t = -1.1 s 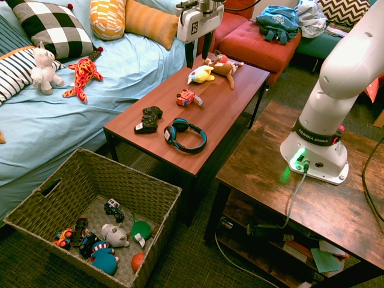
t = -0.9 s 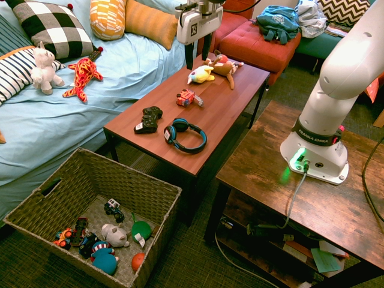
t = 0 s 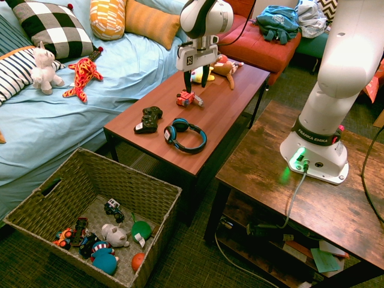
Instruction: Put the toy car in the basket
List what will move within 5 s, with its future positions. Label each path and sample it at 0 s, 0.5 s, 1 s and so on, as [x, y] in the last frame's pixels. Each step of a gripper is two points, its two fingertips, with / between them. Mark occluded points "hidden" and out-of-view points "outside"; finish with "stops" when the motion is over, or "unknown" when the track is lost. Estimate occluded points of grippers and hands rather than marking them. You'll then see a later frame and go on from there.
red toy fire truck: [188, 98] [188, 98] [188, 98] [186, 98] [184, 98] [184, 95] [174, 77] [138, 68] [109, 105] [105, 147] [113, 187]
black two-finger gripper: [189, 93]/[203, 87] [192, 99]/[207, 94] [188, 103]/[203, 100] [189, 104]/[199, 101] [190, 105]/[195, 101] [191, 100]/[195, 96] [183, 81]/[188, 77] [149, 71]/[153, 65] [119, 104]/[123, 98] [107, 126]/[109, 118] [100, 126]/[103, 115]

